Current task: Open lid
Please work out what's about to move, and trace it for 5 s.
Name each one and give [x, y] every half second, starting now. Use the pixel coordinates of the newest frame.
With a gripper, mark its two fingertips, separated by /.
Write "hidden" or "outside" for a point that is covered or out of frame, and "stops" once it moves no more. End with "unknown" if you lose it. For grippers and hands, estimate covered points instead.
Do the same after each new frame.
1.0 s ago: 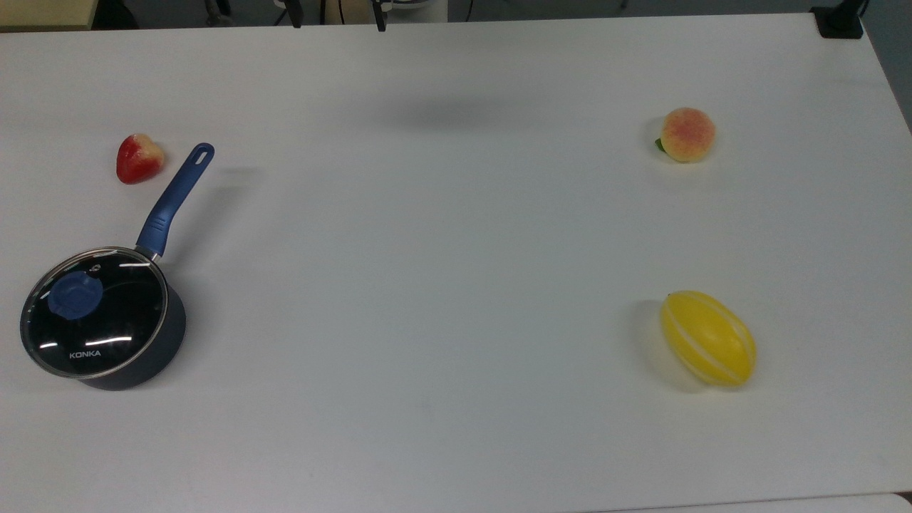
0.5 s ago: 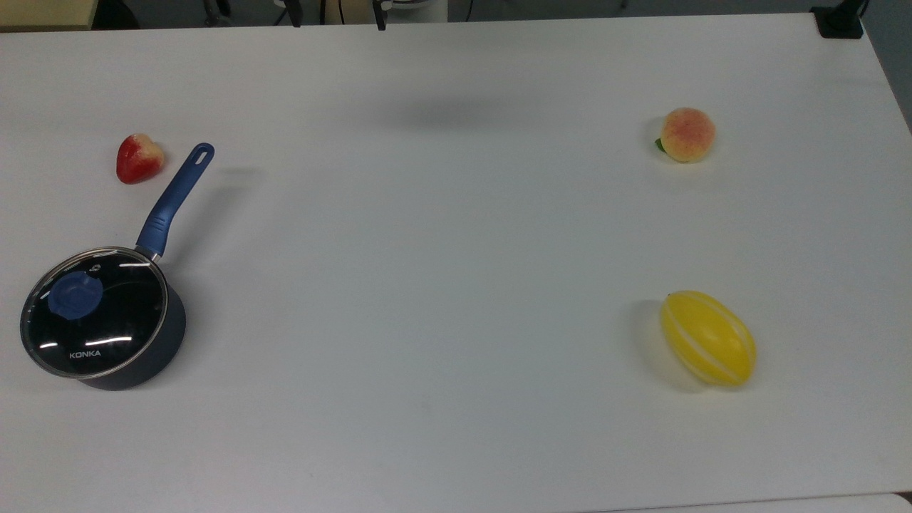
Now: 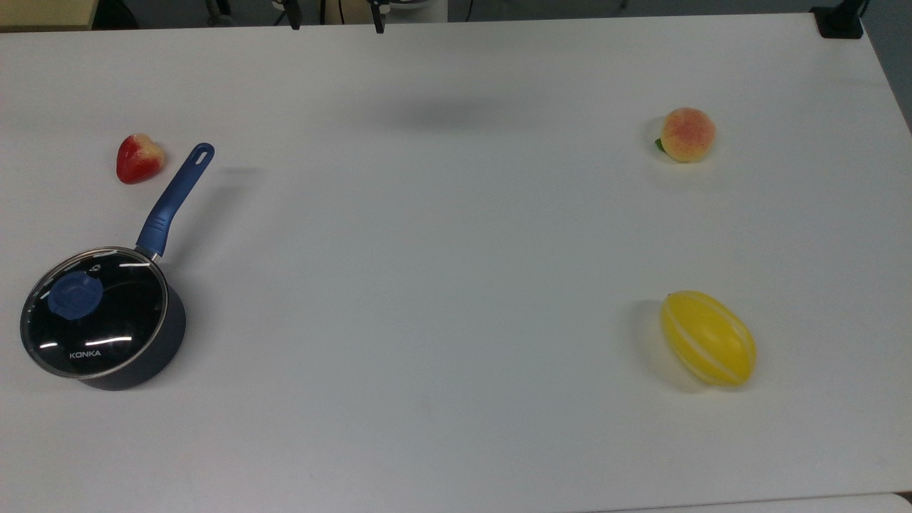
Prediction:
gripper: [300, 25]/[376, 28] [199, 51]/[273, 65] [104, 125]/[167, 158] [66, 192]/[121, 232] [51, 240]/[103, 280] [46, 263]/[98, 302] [43, 270]/[98, 310] [49, 280]/[92, 310] [51, 283]/[90, 310] [50, 283]/[89, 311] [34, 278]/[75, 306]

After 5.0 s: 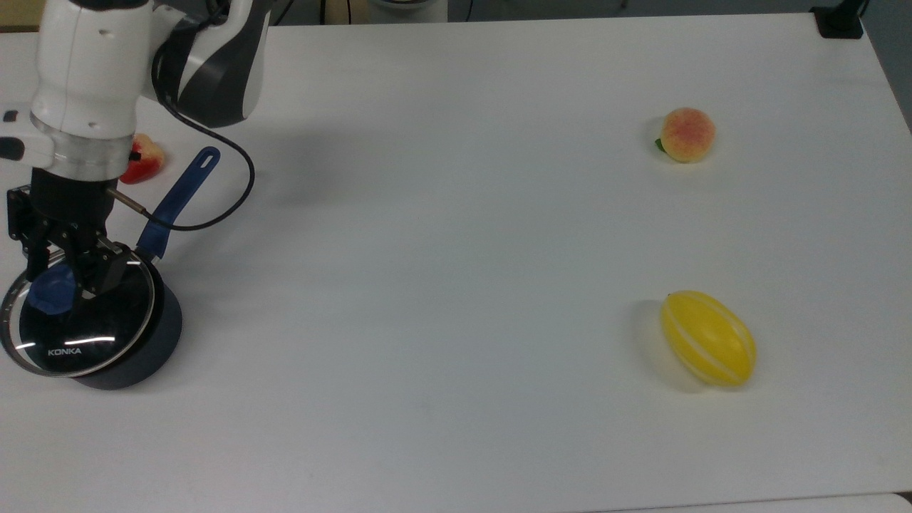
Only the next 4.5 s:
glass lid with blue knob: [76, 308] [96, 287] [238, 237] [328, 209] [368, 188] [380, 179] [389, 178] stops
gripper: [37, 280]/[78, 308] [48, 255]/[94, 283] [198, 212]/[249, 232] [302, 191]/[351, 204] [346, 177]/[392, 184] [357, 170]/[400, 174] [367, 166]/[409, 169] [372, 167]/[413, 170] [361, 153]/[419, 160] [361, 96]/[432, 109]

